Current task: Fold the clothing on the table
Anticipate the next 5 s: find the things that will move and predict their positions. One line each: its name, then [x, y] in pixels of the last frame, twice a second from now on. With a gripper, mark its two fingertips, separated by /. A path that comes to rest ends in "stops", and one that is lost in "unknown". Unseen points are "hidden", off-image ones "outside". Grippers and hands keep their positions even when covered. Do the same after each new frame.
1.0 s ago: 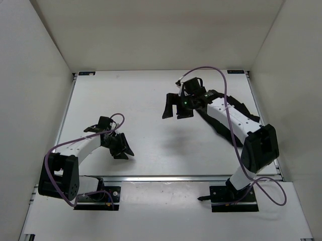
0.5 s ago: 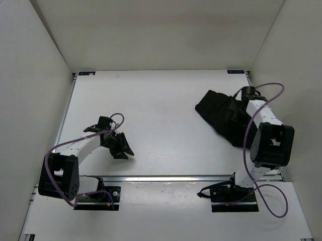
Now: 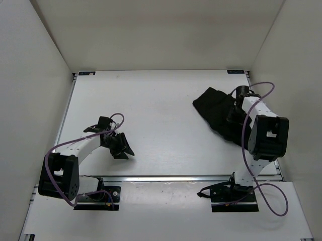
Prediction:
black pleated skirt: [225, 115] [169, 83] [176, 121] [176, 122] [176, 120] [175, 114] [170, 112] [169, 113] [169, 113] [169, 113] [163, 100]
left gripper: [134, 155]/[128, 159] [124, 117]/[119, 121] [131, 124]/[126, 129] [139, 134]/[134, 141] [141, 125]/[138, 129] [134, 106]/[133, 108] [124, 95]/[122, 98] [131, 115]/[127, 120] [138, 134]/[136, 140] [142, 140]/[140, 142] [136, 119]/[134, 121]
right gripper: [227, 119]/[230, 121] [200, 74]/[201, 77] [191, 110]/[199, 113] [214, 119]/[225, 125] [217, 109]/[223, 114] [225, 95]/[226, 98] [224, 96]/[228, 99] [209, 110]/[221, 114] [204, 131]/[212, 137] [201, 138]/[203, 140] [199, 118]/[201, 120]

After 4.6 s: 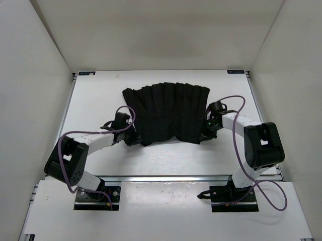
black pleated skirt: [169, 113] [162, 98] [156, 83] [161, 98] [167, 113] [168, 119] [167, 117] [167, 115] [177, 118] [160, 122] [158, 123]
left gripper: [142, 140]/[141, 142] [135, 116]/[133, 118] [127, 91]/[126, 93] [130, 99]/[128, 100] [132, 107]/[131, 109] [133, 114]/[132, 116] [132, 121]/[131, 123] [133, 128]/[132, 130] [152, 138]/[150, 140] [149, 137]/[147, 139] [148, 138]/[147, 140]
right gripper: [200, 138]/[202, 140] [199, 115]/[201, 117] [198, 92]/[199, 94] [200, 98]/[201, 100] [201, 105]/[203, 107] [203, 112]/[205, 114] [205, 119]/[207, 121] [208, 123]/[209, 125] [213, 108]/[214, 110] [152, 117]/[155, 118] [144, 121]/[147, 122]

